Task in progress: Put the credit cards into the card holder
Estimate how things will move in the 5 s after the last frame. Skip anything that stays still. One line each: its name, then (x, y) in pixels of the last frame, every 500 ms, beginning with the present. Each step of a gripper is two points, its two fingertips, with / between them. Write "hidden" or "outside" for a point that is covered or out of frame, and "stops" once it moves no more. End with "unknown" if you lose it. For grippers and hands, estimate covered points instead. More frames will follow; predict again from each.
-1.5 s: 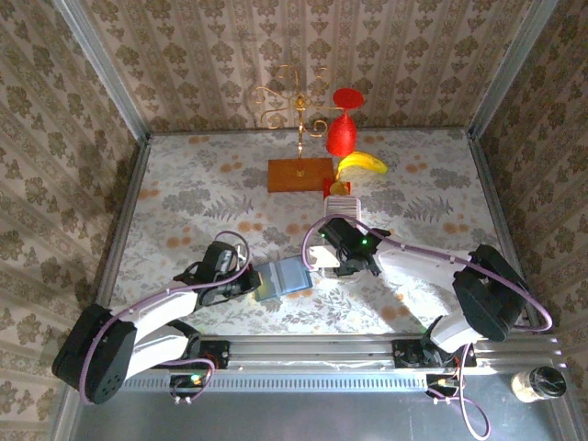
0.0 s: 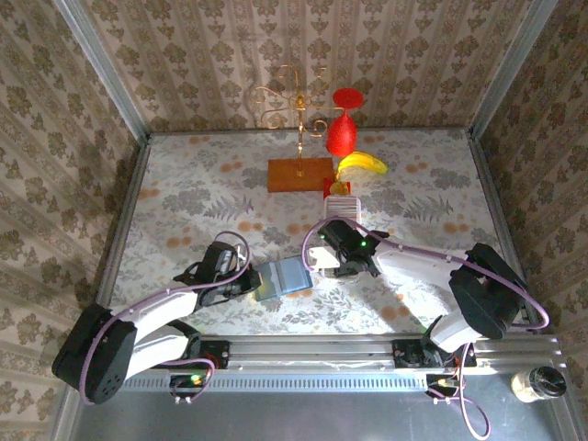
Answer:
beige credit card: hidden hidden hidden hidden (310, 266) (303, 267) (290, 272) (282, 276) stops
robot's right gripper: (341, 264)/(338, 242) (343, 261)/(340, 248) (343, 259)/(342, 250) (343, 258)/(343, 256) (342, 257)/(342, 257) (310, 247)/(310, 247) (286, 269)/(286, 269) (284, 270)/(284, 270) (280, 268)/(281, 268) (282, 271)/(282, 271) (280, 273)/(280, 273)

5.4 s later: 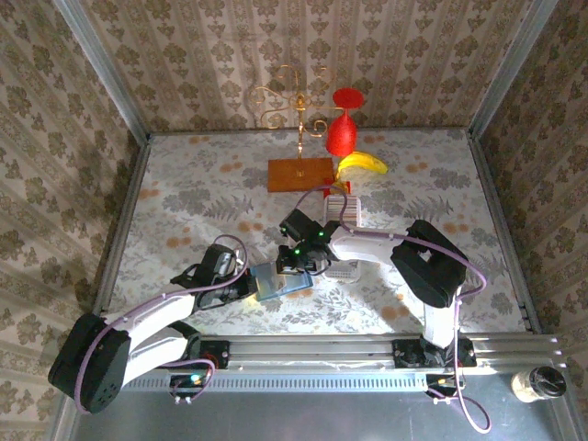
blue card holder: (281, 278) (282, 278) (282, 278) (284, 278) (285, 278) (290, 277) stops
beige credit card: (282, 278) (287, 280) (288, 281) (289, 280) (291, 280) (293, 279) stops
robot's left gripper: (256, 285)/(256, 285) (256, 285)/(256, 285) (256, 284)/(257, 284) (250, 283)/(252, 282) (256, 282)/(259, 282) (256, 284)/(258, 283) (264, 276)/(265, 276) (271, 279)/(271, 279) stops
robot's right gripper: (280, 273)/(281, 273) (282, 278)/(285, 278) (279, 279)/(289, 279) (282, 279)/(291, 279) (280, 279)/(293, 279) (284, 277)/(299, 276) (283, 277)/(295, 277) (283, 275)/(299, 274) (292, 277)/(307, 275) (293, 276)/(304, 275) (293, 271)/(300, 270)

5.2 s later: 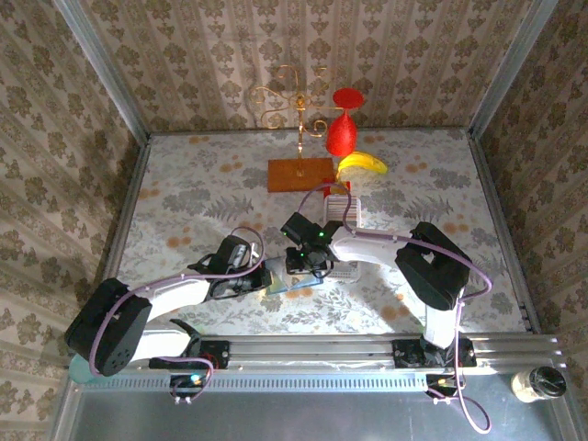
robot's left gripper: (271, 279)/(271, 279) (270, 278)/(270, 278) (269, 278)/(269, 278) (269, 279)/(269, 278) (269, 278)/(269, 278) (268, 278)/(268, 278) (267, 278)/(267, 278) (267, 278)/(267, 278) (267, 278)/(267, 278) (265, 279)/(265, 279) (258, 276)/(263, 275)

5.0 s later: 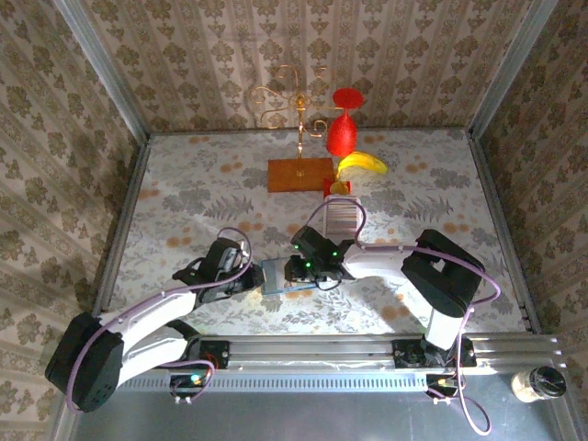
robot's left gripper: (258, 276)/(263, 275) (258, 283)/(261, 282) (260, 282)/(262, 281) (261, 282)/(263, 281) (253, 283)/(256, 282) (259, 279)/(261, 278) (261, 283)/(263, 283) (264, 280)/(266, 280) (258, 281)/(260, 281) (231, 279)/(232, 278) (206, 275)/(214, 271)
robot's right gripper: (290, 275)/(296, 276) (287, 277)/(293, 277) (282, 278)/(290, 278) (284, 278)/(286, 278) (283, 279)/(292, 278) (293, 278)/(308, 276) (292, 280)/(308, 279) (278, 277)/(292, 277) (268, 276)/(280, 276) (262, 276)/(274, 277) (239, 274)/(251, 275)

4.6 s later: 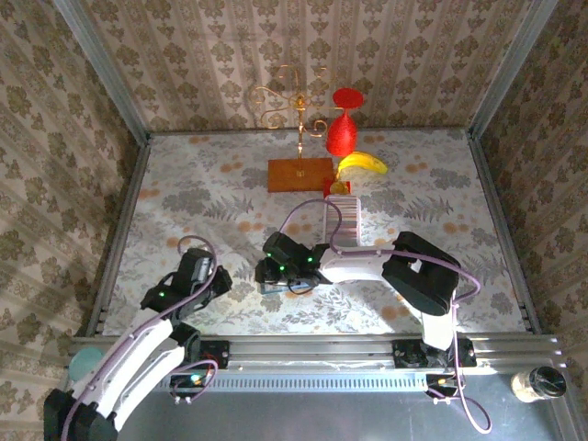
robot's left gripper: (225, 278)/(227, 277) (204, 274)/(213, 269) (225, 265)/(237, 259) (265, 266)/(269, 265) (267, 269)/(271, 267) (268, 269)/(271, 268) (271, 273)/(272, 272) stops
robot's right gripper: (261, 277)/(272, 277) (237, 273)/(248, 274) (279, 225)/(292, 221) (338, 250)/(341, 227) (346, 261)/(343, 233) (343, 264)/(339, 238) (343, 260)/(340, 247) (343, 260)/(341, 250) (342, 261)/(340, 244) (338, 264)/(335, 242) (336, 260)/(333, 245)

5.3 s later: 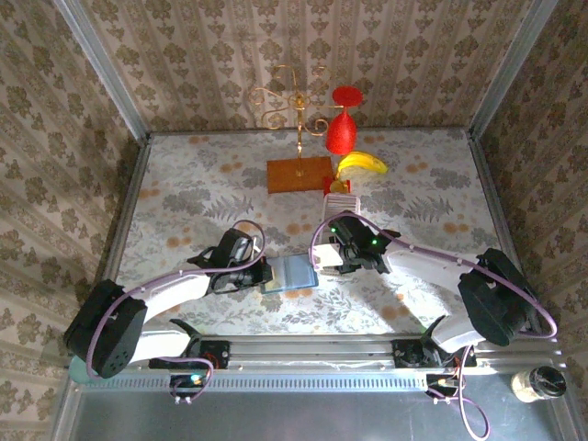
pale grey credit card: hidden hidden hidden hidden hidden hidden hidden hidden (312, 256) (296, 267) (287, 269)
robot's left gripper: (272, 274)/(272, 274) (272, 276)/(272, 276) (272, 276)/(272, 276) (272, 276)/(272, 276) (272, 276)/(272, 276) (272, 277)/(272, 277) (272, 277)/(272, 277) (271, 276)/(271, 276) (258, 276)/(262, 274) (255, 279)/(264, 276) (257, 282)/(264, 279)
robot's right gripper: (336, 260)/(334, 246) (337, 260)/(334, 242) (337, 262)/(334, 245) (336, 261)/(333, 242) (336, 258)/(334, 247) (336, 256)/(334, 246) (336, 251)/(336, 246) (337, 256)/(337, 256) (319, 252)/(319, 252) (294, 267)/(294, 267) (292, 267)/(292, 267)

